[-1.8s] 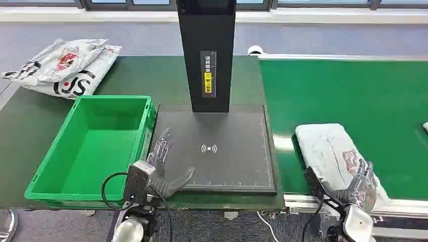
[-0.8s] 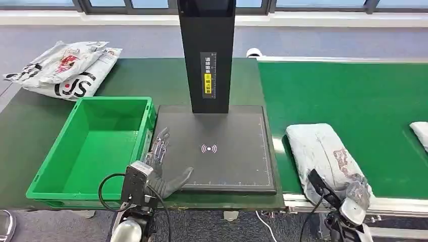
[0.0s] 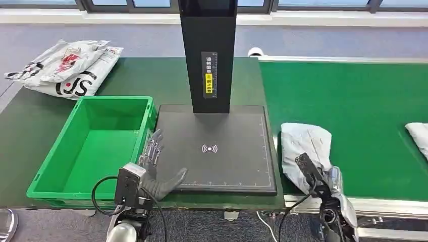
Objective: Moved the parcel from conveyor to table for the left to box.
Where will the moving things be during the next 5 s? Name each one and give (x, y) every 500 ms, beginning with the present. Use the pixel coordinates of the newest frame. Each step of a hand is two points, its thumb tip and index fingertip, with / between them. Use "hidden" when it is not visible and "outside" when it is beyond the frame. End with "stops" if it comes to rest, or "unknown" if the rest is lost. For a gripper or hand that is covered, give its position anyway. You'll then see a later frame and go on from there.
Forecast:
white plastic parcel with red print: (308, 158) (338, 142) (301, 128) (278, 128) (259, 130) (242, 137) (228, 145) (224, 152) (222, 155) stops
white plastic parcel with red print: (423, 140) (422, 143) (421, 147) (420, 150) (419, 153) (417, 156) (415, 159) (412, 161) (409, 162) (405, 162) (402, 162)
left robot hand: (185, 170)/(161, 130) (186, 167)/(161, 127) (188, 163)/(164, 123) (190, 158)/(167, 119) (192, 154)/(169, 115) (195, 152)/(173, 112) (197, 152)/(175, 111) (191, 158)/(168, 117) (183, 152)/(156, 112) (197, 152)/(174, 111) (227, 160)/(213, 119)
right robot hand: (317, 167)/(331, 168) (356, 138)/(375, 146) (318, 121)/(339, 125) (292, 116)/(311, 118) (268, 115)/(285, 113) (250, 122)/(255, 115) (233, 133)/(228, 119) (238, 138)/(252, 109) (280, 135)/(322, 100) (304, 131)/(356, 99) (305, 126)/(357, 96)

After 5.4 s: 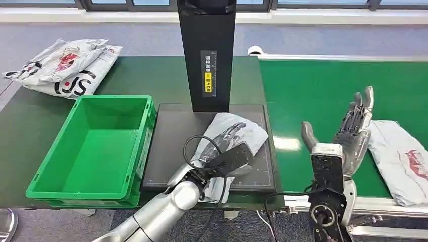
white plastic parcel with red print: (222, 155) (220, 155) (214, 153) (207, 148) (197, 132) (159, 85) (85, 68) (63, 95) (64, 141) (71, 149) (86, 158)
white plastic parcel with red print: (400, 162) (396, 162) (393, 162) (389, 162) (386, 162) (381, 162) (374, 162) (367, 161) (362, 161) (358, 161) (353, 160)
left robot hand: (251, 167)/(244, 124) (244, 156)/(232, 128) (233, 148)/(221, 131) (221, 143)/(211, 131) (208, 126)/(199, 109) (164, 76)/(150, 54) (83, 57)/(63, 35) (62, 93)/(43, 75) (65, 135)/(51, 119) (77, 138)/(60, 113) (93, 134)/(73, 104)
right robot hand: (306, 123)/(358, 94) (299, 118)/(351, 88) (297, 114)/(347, 85) (296, 112)/(345, 82) (297, 113)/(346, 85) (306, 122)/(358, 97) (318, 135)/(373, 111) (321, 138)/(377, 113) (323, 138)/(380, 111) (323, 136)/(380, 109) (324, 135)/(380, 107)

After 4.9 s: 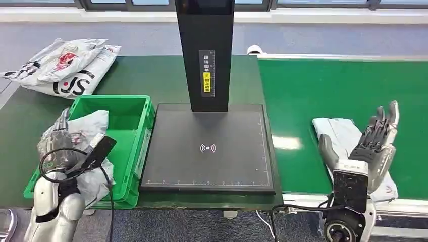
white plastic parcel with red print: (78, 156) (105, 162) stops
white plastic parcel with red print: (354, 160) (349, 160) (343, 160) (338, 160) (333, 160) (327, 160) (322, 160) (316, 160) (313, 160) (310, 159) (309, 157)
white plastic parcel with red print: hidden hidden hidden hidden (426, 132) (425, 135) (424, 139) (423, 142) (422, 146) (421, 149) (420, 152)
left robot hand: (87, 140)/(68, 109) (107, 119)/(86, 90) (131, 115)/(106, 78) (173, 120)/(143, 74) (198, 130)/(172, 86) (203, 133)/(179, 90) (205, 135)/(181, 92) (207, 140)/(183, 94) stops
right robot hand: (324, 135)/(380, 108) (323, 133)/(378, 106) (322, 133)/(375, 109) (322, 139)/(374, 117) (326, 149)/(377, 128) (325, 159)/(374, 140) (323, 170)/(368, 154) (324, 181)/(356, 171) (322, 187)/(349, 180) (322, 186)/(345, 181) (325, 180)/(337, 180)

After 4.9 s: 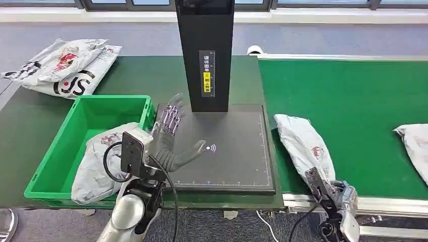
white plastic parcel with red print: (309, 156) (311, 157) (307, 115) (282, 80) (244, 82) (229, 103) (209, 136) (203, 153) stops
white plastic parcel with red print: (420, 152) (419, 155) (417, 157) (414, 160) (411, 161) (408, 162) (404, 163) (400, 164) (397, 164) (394, 164) (390, 164)
left robot hand: (204, 142)/(181, 94) (204, 142)/(181, 94) (205, 142)/(181, 94) (206, 136)/(182, 88) (205, 126)/(181, 77) (205, 121)/(180, 71) (202, 120)/(177, 72) (198, 122)/(171, 74) (195, 124)/(166, 78) (204, 132)/(178, 89) (227, 148)/(214, 109)
right robot hand: (324, 182)/(336, 182) (331, 171)/(342, 170) (339, 142)/(349, 138) (316, 116)/(325, 110) (263, 115)/(270, 108) (232, 136)/(239, 126) (211, 156)/(218, 135) (211, 156)/(228, 116) (235, 139)/(268, 97) (272, 127)/(324, 87) (318, 121)/(388, 92)

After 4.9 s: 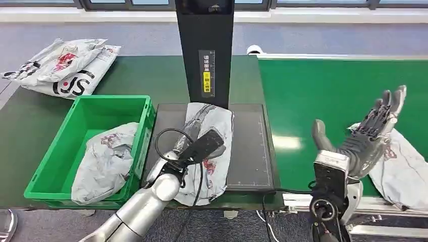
white plastic parcel with red print: (203, 154) (203, 154) (203, 154) (203, 154) (203, 155) (200, 152) (132, 68) (104, 61) (59, 109) (64, 139) (74, 145)
white plastic parcel with red print: (391, 164) (387, 164) (384, 164) (381, 164) (378, 164) (374, 164) (366, 164) (360, 164) (355, 164) (350, 164) (344, 164)
left robot hand: (224, 146)/(210, 107) (237, 157)/(231, 118) (234, 159)/(229, 132) (231, 160)/(229, 142) (227, 159)/(223, 147) (225, 140)/(219, 127) (146, 53)/(132, 38) (113, 42)/(100, 27) (82, 92)/(71, 80) (83, 116)/(69, 108) (100, 126)/(81, 92)
right robot hand: (318, 121)/(387, 92) (320, 119)/(390, 92) (322, 112)/(393, 86) (323, 112)/(395, 84) (322, 112)/(395, 84) (322, 113)/(394, 85) (336, 128)/(412, 104) (339, 130)/(416, 106) (342, 132)/(418, 110) stops

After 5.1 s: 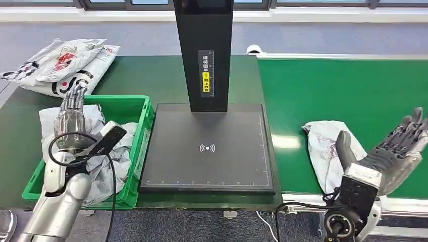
white plastic parcel with red print: (343, 164) (338, 164) (334, 164) (328, 163) (323, 163) (318, 163) (314, 162) (311, 161) (312, 161) (334, 122) (354, 75)
left robot hand: (104, 127)/(84, 86) (139, 132)/(118, 89) (175, 136)/(152, 92) (187, 142)/(164, 97) (193, 144)/(170, 98) stops
right robot hand: (344, 132)/(419, 109) (329, 131)/(397, 107) (314, 130)/(375, 106) (306, 144)/(355, 121) (303, 155)/(348, 136) (311, 178)/(354, 165) (314, 191)/(350, 177) (316, 191)/(342, 182) (319, 188)/(340, 182) (339, 164)/(365, 160) (354, 145)/(389, 140)

